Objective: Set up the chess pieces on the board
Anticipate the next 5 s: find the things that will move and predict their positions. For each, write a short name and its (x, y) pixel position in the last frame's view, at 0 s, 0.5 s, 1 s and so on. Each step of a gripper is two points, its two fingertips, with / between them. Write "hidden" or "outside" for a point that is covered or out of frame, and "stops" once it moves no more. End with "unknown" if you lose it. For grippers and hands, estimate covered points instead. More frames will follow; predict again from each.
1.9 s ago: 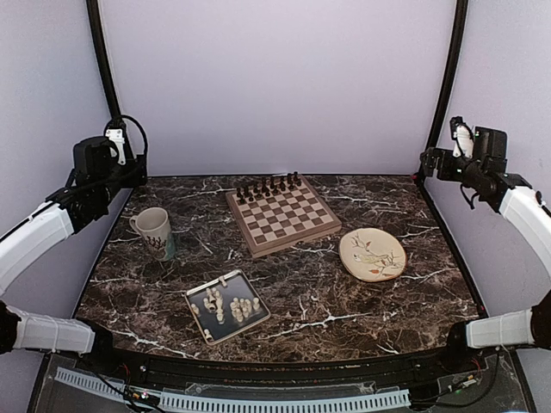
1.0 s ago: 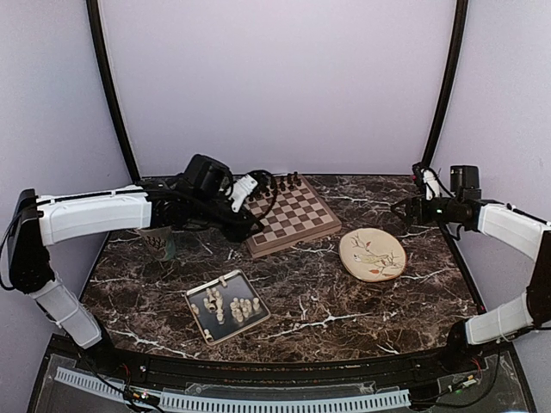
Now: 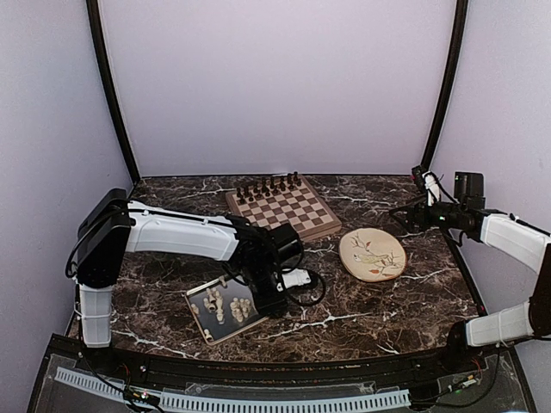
metal tray: (227, 306) (222, 307) (217, 307) (212, 307) (207, 308) (202, 308) (197, 309) stops
cream decorated plate: (372, 255) (374, 255) (375, 255) (377, 255) (379, 255) (380, 255) stops
white king: (234, 306) (228, 308) (222, 309) (217, 310) (211, 312) (205, 313) (199, 314) stops
white pawn: (242, 303) (236, 304) (230, 305) (224, 306) (218, 307) (212, 308) (206, 309) stops
robot's left gripper: (275, 304)/(279, 317) (251, 310)/(254, 321) (231, 309)/(236, 319) (250, 230)/(262, 238) (237, 207)/(251, 210) (236, 209)/(249, 209) (218, 201)/(232, 195) (222, 200)/(230, 194) (226, 195)/(233, 189) stops
robot's right gripper: (390, 212)/(406, 203) (390, 213)/(405, 204) (379, 219)/(393, 208) (327, 240)/(330, 235) (330, 252)/(331, 249) (345, 242)/(347, 240) (333, 210)/(340, 206) (326, 213)/(333, 210) (325, 213)/(333, 211) (330, 207)/(339, 205) (325, 218)/(332, 216)

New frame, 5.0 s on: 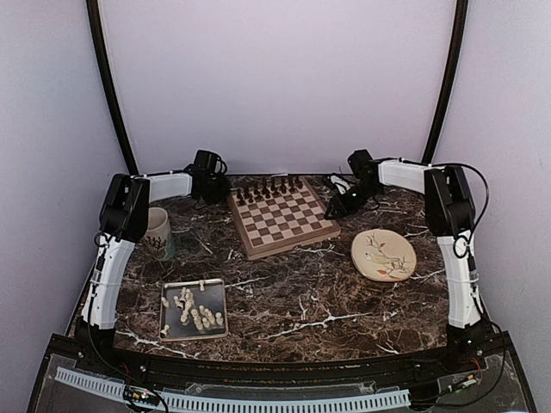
wooden chessboard: (282, 218) (278, 236) (281, 255) (282, 272) stops
black rook: (238, 194) (235, 208) (237, 223) (235, 240) (235, 241) (235, 241) (235, 241) (235, 241) (234, 240) stops
black knight: (246, 193) (243, 206) (245, 223) (246, 238) stops
robot's left gripper: (227, 195)/(231, 192) (224, 206)/(228, 204) (227, 221)/(231, 219) (231, 232)/(235, 231) (233, 211)/(242, 210) (221, 177)/(235, 181) (231, 226)/(241, 231) (232, 234)/(240, 237) (233, 237)/(240, 240) (230, 236)/(235, 239) (231, 233)/(237, 236)
robot's right gripper: (326, 219)/(332, 217) (326, 246)/(331, 243) (333, 269)/(338, 266) (339, 285)/(343, 281) (346, 280)/(351, 275) (349, 239)/(353, 233) (356, 262)/(361, 255) stops

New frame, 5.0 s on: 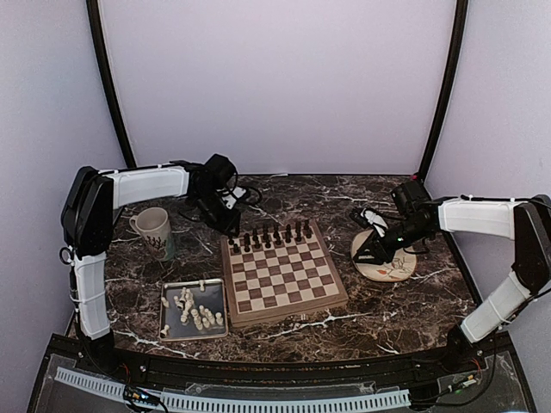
white king: (195, 315) (195, 315) (195, 315) (195, 315) (195, 315) (195, 315) (195, 315) (195, 315) (195, 315) (198, 310) (205, 299)
robot's left gripper: (232, 232)/(238, 235) (241, 230)/(249, 234) (243, 234)/(249, 236) (242, 227)/(252, 232) (200, 200)/(229, 209) (177, 249)/(198, 254) (187, 294)/(197, 296) (188, 309)/(201, 312) (190, 312)/(198, 315) (194, 311)/(199, 313) (201, 292)/(206, 295)

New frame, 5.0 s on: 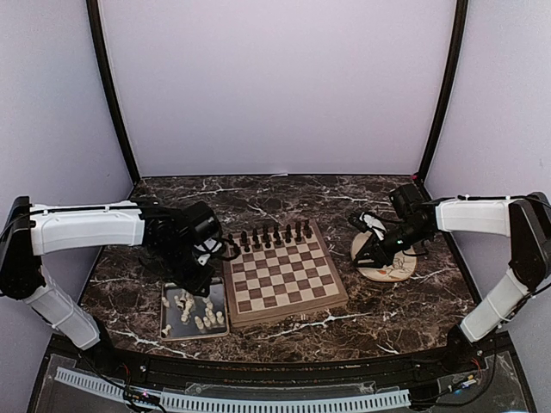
white king: (206, 298) (249, 265) (288, 276) (290, 286) (290, 293) stops
robot's left gripper: (202, 292)/(207, 295) (242, 263)/(245, 265) (283, 273)/(285, 277) (287, 281)/(289, 285) (289, 290)/(291, 294) (293, 290)/(295, 294) (294, 282)/(300, 292) (259, 230)/(284, 258) (185, 254)/(203, 262) (205, 291)/(214, 296) (207, 301)/(214, 305)

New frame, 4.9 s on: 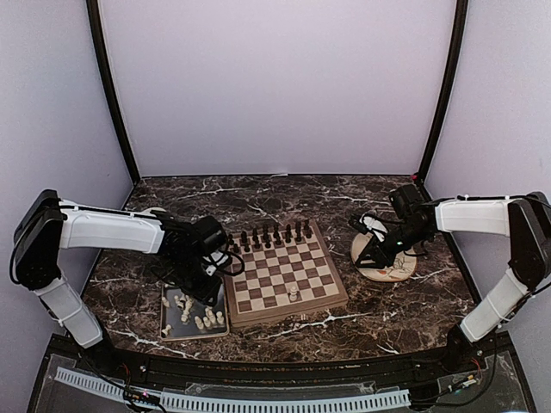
white pawn: (209, 304) (214, 302) (233, 294) (241, 294) stops
robot's left gripper: (207, 300)/(215, 305) (212, 296)/(214, 297) (233, 290)/(236, 292) (242, 293)/(245, 295) (241, 290)/(246, 295) (240, 289)/(246, 294) (240, 275)/(249, 284) (193, 286)/(202, 292) (208, 295)/(216, 299) (221, 305)/(227, 313) (222, 309)/(227, 316)

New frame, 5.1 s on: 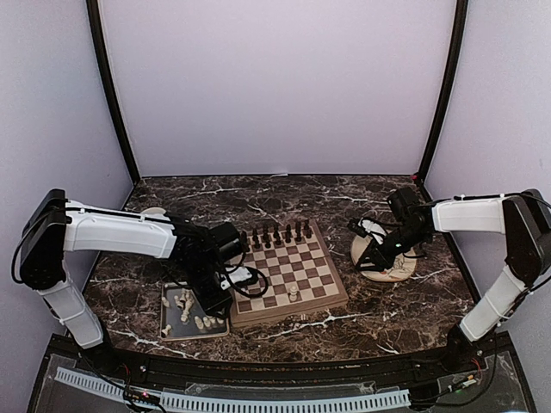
white rook: (220, 318) (220, 318) (222, 318) (223, 317) (224, 314) (228, 310) (238, 302) (245, 303) stops
robot's left gripper: (221, 311)/(226, 318) (221, 314)/(223, 317) (222, 312)/(224, 315) (223, 311)/(225, 314) (227, 308)/(229, 311) (225, 309)/(227, 312) (244, 294)/(246, 298) (247, 298)/(249, 301) (246, 301)/(248, 304) (242, 292)/(247, 301) (194, 296)/(203, 304)

